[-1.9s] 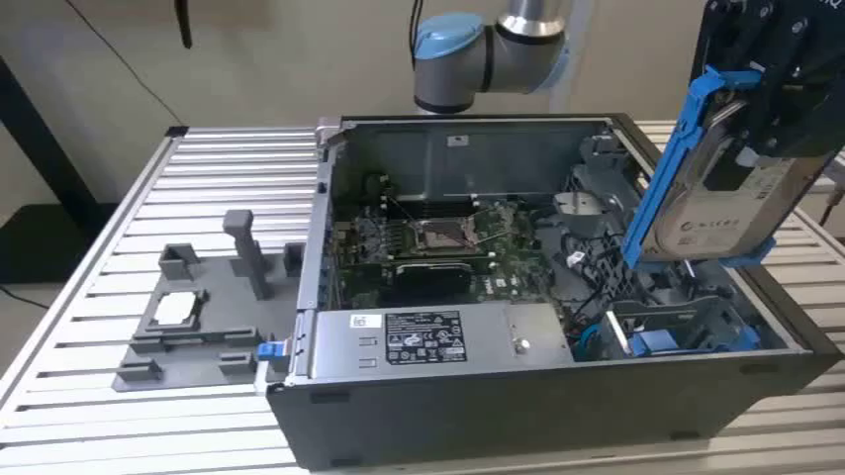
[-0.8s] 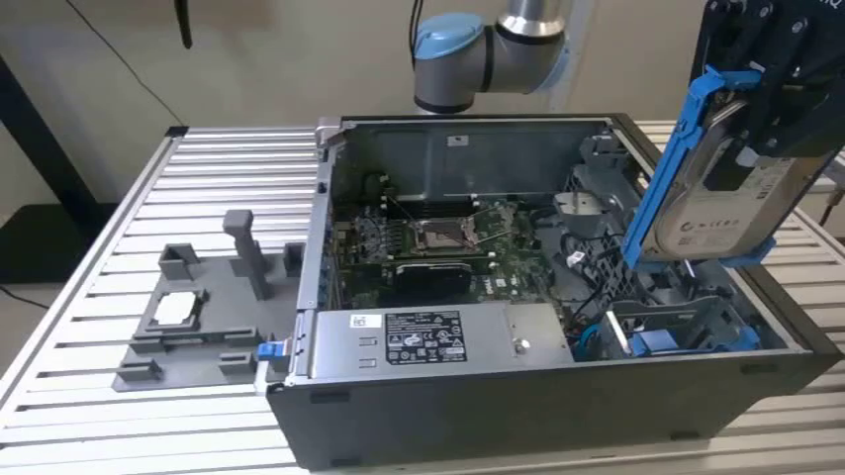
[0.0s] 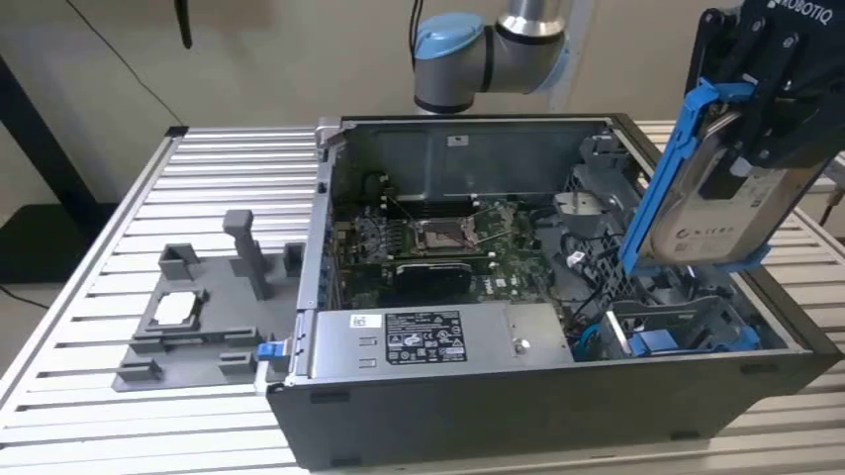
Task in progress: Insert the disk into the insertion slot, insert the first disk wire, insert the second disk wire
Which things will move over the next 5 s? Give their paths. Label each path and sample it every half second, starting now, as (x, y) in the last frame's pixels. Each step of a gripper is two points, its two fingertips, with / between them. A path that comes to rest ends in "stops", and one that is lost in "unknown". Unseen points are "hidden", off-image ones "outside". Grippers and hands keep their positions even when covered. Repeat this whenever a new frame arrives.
hard disk in blue caddy: (727, 185) (724, 192) (721, 199) (719, 205) (723, 210) (725, 213) (724, 215) (723, 217) (723, 219) (722, 220) (719, 227)
gripper: (694, 176)/(712, 196) (691, 181)/(709, 201) (686, 190)/(703, 210) (686, 196)/(703, 216) (691, 198)/(708, 218) (694, 205)/(711, 225) (694, 207)/(710, 227) (693, 208)/(710, 228) stops

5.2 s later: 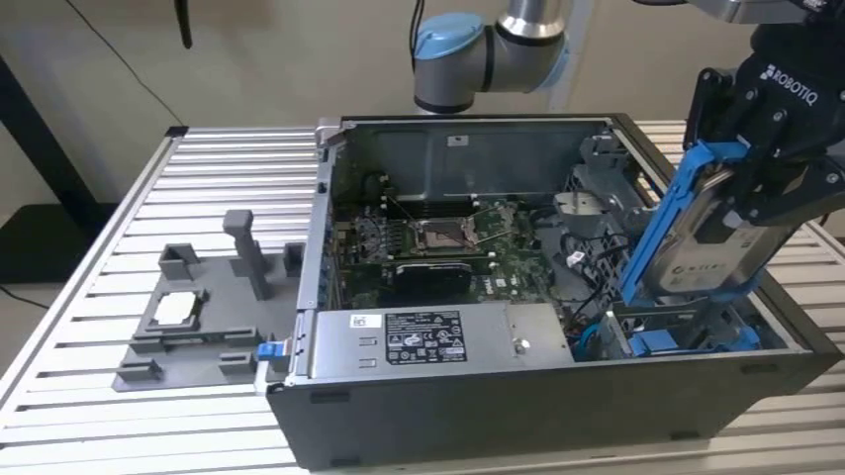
hard disk in blue caddy: (718, 230) (717, 235) (715, 241) (714, 247) (712, 254) (709, 261) (705, 268) (701, 276) (697, 284) (693, 290) (687, 301)
gripper: (689, 216)/(705, 237) (688, 223)/(704, 244) (687, 228)/(703, 249) (685, 234)/(701, 255) (684, 241)/(701, 262) (683, 247)/(699, 269) (678, 255)/(694, 276) (675, 262)/(690, 283) (671, 269)/(686, 290) (667, 276)/(681, 297) (663, 281)/(678, 302)

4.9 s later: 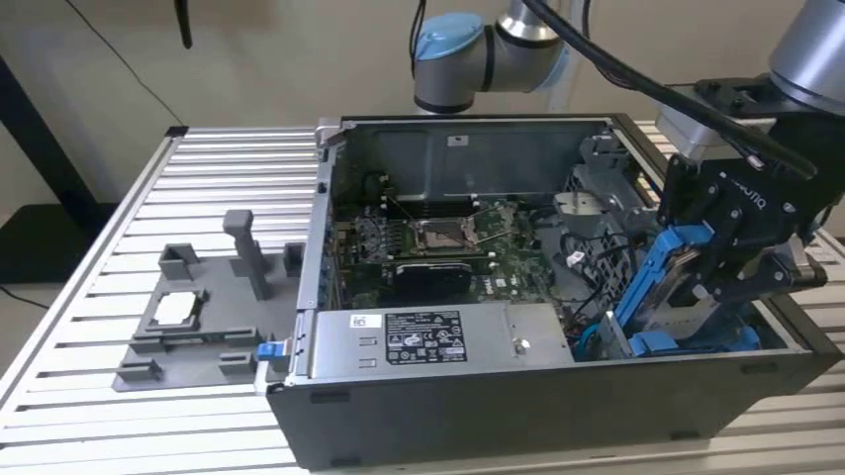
hard disk in blue caddy: (691, 296) (674, 324) (666, 340) (661, 347) stops
gripper: (663, 281)/(678, 302) (663, 281)/(678, 303) (659, 275)/(683, 309) (664, 267)/(689, 301) (672, 257)/(696, 292) (681, 253)/(706, 287) (685, 250)/(711, 284) (691, 244)/(718, 278) (696, 240)/(723, 273) (691, 238)/(717, 270) (689, 238)/(716, 269)

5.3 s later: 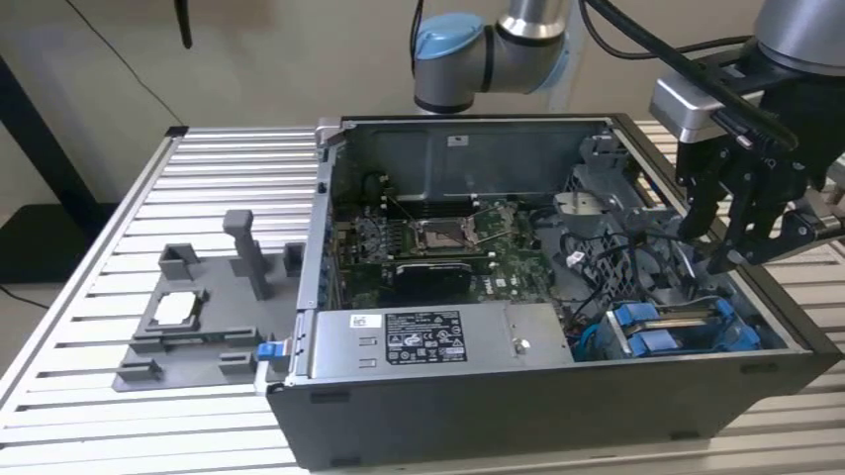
gripper: (689, 238)/(715, 269) (688, 237)/(715, 269) (689, 237)/(715, 268) (695, 247)/(706, 260) (697, 249)/(704, 257) (698, 250)/(704, 258) (699, 251)/(705, 259) (702, 255)/(709, 263) (705, 259)/(712, 267) (703, 263)/(710, 270) (702, 266)/(709, 274)

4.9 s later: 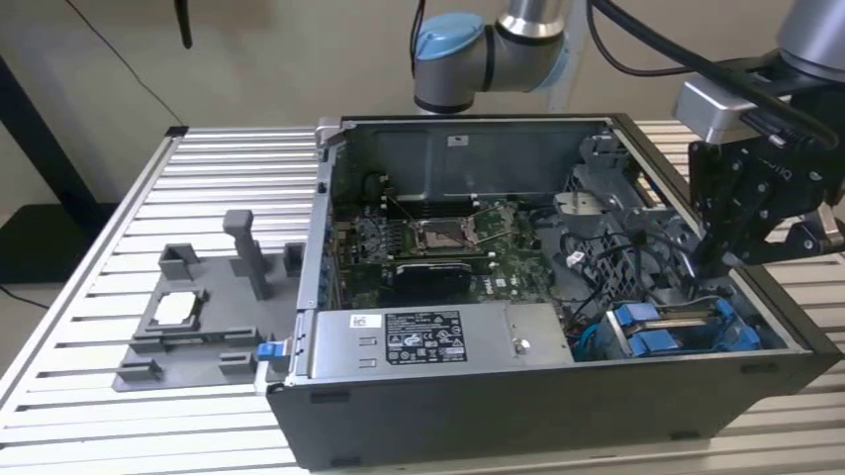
gripper: (702, 266)/(709, 274) (701, 271)/(708, 279) (702, 276)/(709, 284) (701, 278)/(708, 286) (697, 281)/(704, 289) (698, 284)/(704, 292) (700, 287)/(707, 295) (699, 288)/(706, 296) (697, 291)/(703, 299) stops

